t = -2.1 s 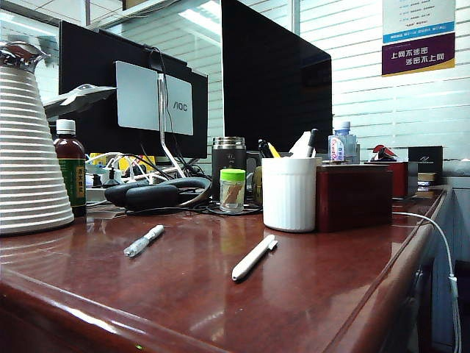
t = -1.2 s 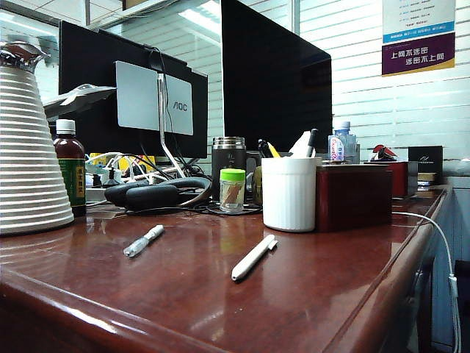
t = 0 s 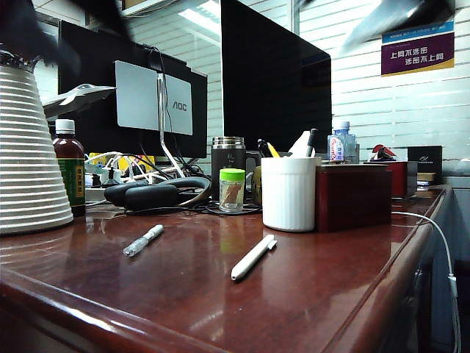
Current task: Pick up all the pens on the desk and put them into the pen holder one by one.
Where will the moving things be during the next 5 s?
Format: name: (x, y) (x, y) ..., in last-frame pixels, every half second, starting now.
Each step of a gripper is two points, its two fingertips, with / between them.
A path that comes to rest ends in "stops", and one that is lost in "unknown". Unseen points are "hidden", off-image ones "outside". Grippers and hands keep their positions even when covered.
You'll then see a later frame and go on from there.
white pen: (254, 257) (254, 257) (254, 257) (254, 257) (261, 258) (220, 80) (255, 31) (267, 99) (273, 131) (276, 145) (276, 159)
robot's left gripper: (81, 84)/(131, 64) (57, 163)/(110, 162) (56, 162)/(106, 164) (51, 162)/(100, 167) (48, 164)/(98, 169) (45, 163)/(95, 170) (40, 160)/(90, 170) (49, 149)/(98, 161) (49, 148)/(97, 161) (49, 148)/(97, 161) (89, 123)/(139, 125)
robot's right gripper: (289, 16)/(332, 59) (243, 192)/(300, 212) (229, 231)/(287, 246) (226, 247)/(268, 257) (240, 255)/(247, 256) (198, 55)/(203, 58) (262, 14)/(266, 15) (258, 93)/(262, 94) (261, 111)/(265, 111) (257, 124)/(271, 124) (275, 19)/(292, 21)

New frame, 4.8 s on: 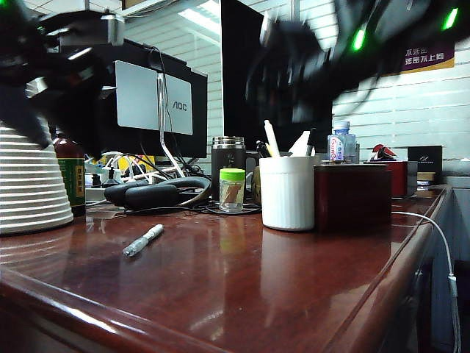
white pen: (278, 156) (273, 164) (272, 165) (272, 165) (272, 165) (272, 165) (272, 165) (272, 165) (272, 165) (272, 165) (272, 171)
gray pen with clear cap: (144, 240) (144, 240) (144, 240) (144, 240) (153, 241) (170, 242) (170, 243) (211, 175) (260, 128) (298, 99) (295, 129)
robot's left gripper: (55, 143)/(104, 155) (137, 159)/(192, 149) (124, 232)/(184, 231) (135, 242)/(196, 235) (167, 243)/(174, 242) (177, 243)/(182, 242) (180, 243)/(184, 242) (204, 209)/(207, 207) (274, 36)/(276, 34) (301, 95)/(303, 93) (299, 128)/(301, 127)
robot's right gripper: (258, 104)/(274, 104) outside outside outside outside outside outside outside outside outside outside

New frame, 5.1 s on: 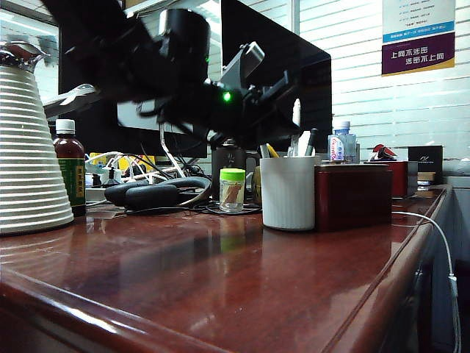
gray pen with clear cap: (295, 137) (291, 132) (287, 131) (287, 132) (290, 133) (300, 128) (310, 138) (313, 146) stops
robot's left gripper: (298, 130)/(300, 129) (293, 123)/(302, 118) (291, 125)/(307, 115) (291, 123)/(316, 107) (294, 116)/(319, 97) (301, 127)/(311, 120) (299, 125)/(313, 116) (294, 57)/(307, 45) outside outside outside

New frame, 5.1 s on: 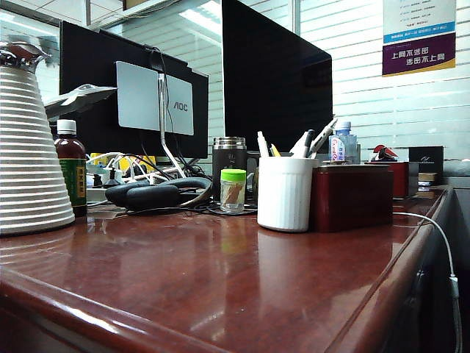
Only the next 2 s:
robot's left gripper: outside (16, 90)/(17, 89) (3, 129)/(5, 128) outside outside

